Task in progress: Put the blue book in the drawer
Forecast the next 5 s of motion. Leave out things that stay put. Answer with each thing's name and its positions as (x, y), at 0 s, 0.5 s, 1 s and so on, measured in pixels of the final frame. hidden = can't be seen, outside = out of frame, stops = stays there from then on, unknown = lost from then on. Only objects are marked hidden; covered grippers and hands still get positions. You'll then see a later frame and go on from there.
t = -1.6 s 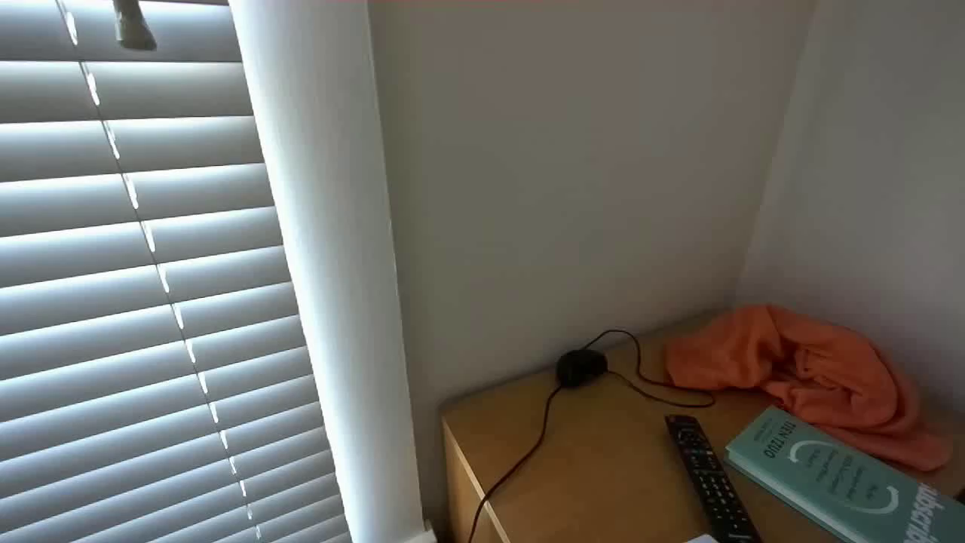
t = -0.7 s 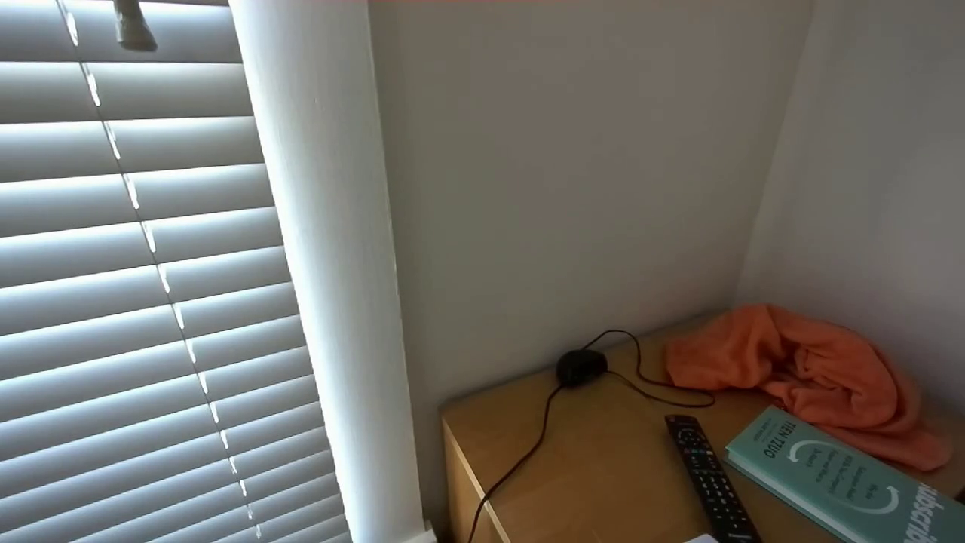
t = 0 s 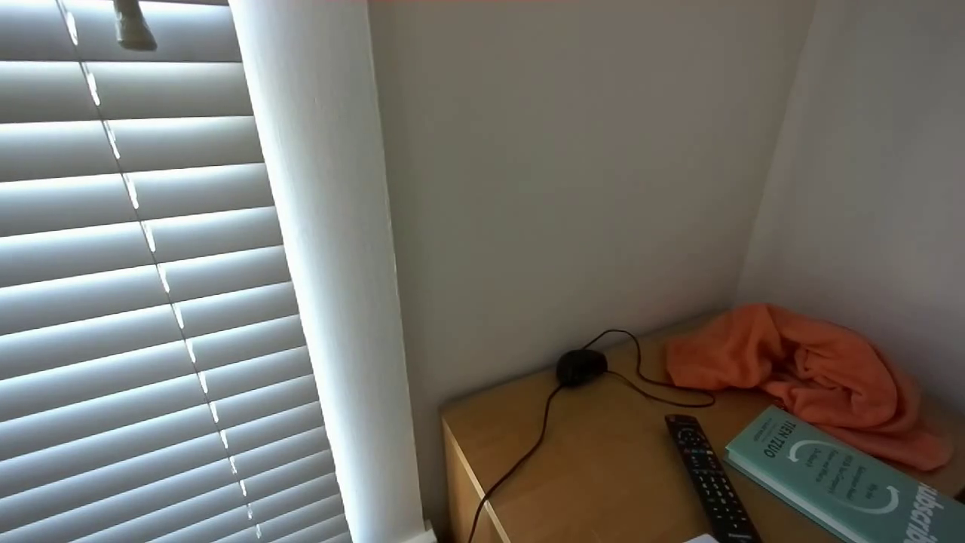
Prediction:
teal blue book: (859, 489) (859, 489) (859, 489) (859, 489) (859, 489) (859, 488) (858, 488) (857, 487) (855, 486) (869, 492) (886, 497)

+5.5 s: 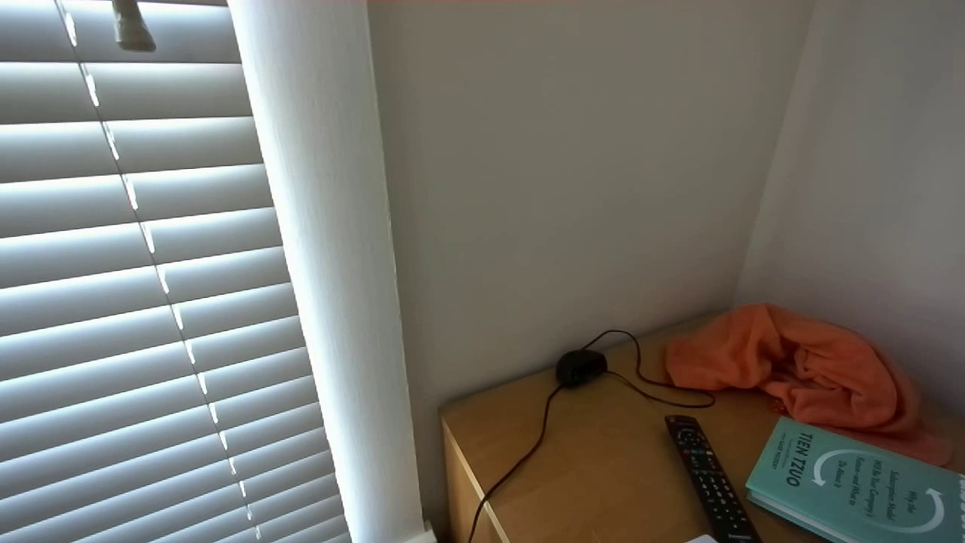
teal blue book: (893, 495) (886, 495) (879, 495) (874, 495) (872, 495) (871, 495) (866, 493) (868, 495) (878, 504) (891, 517) (896, 524)

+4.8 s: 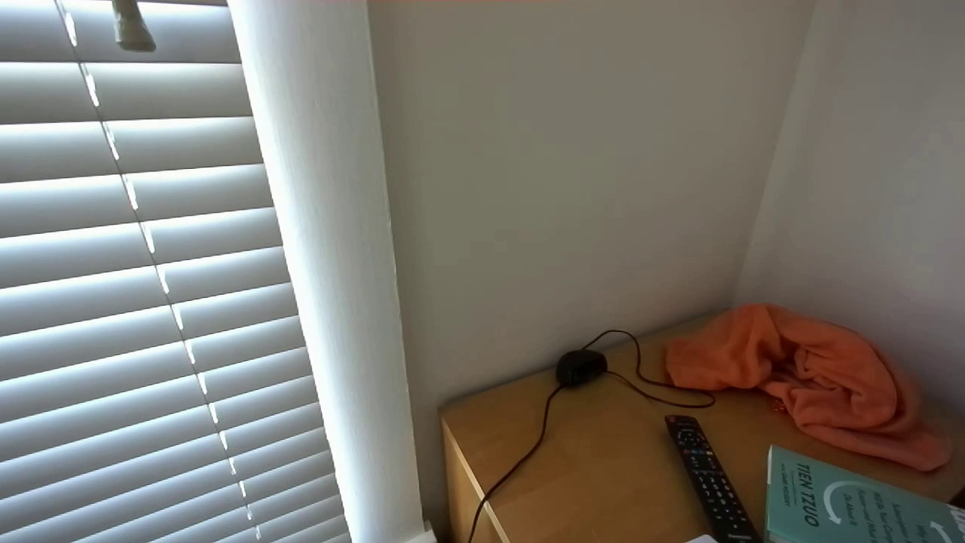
teal blue book: (899, 526) (893, 521) (886, 518) (878, 516) (878, 518) (895, 534) (905, 541) hidden hidden hidden hidden

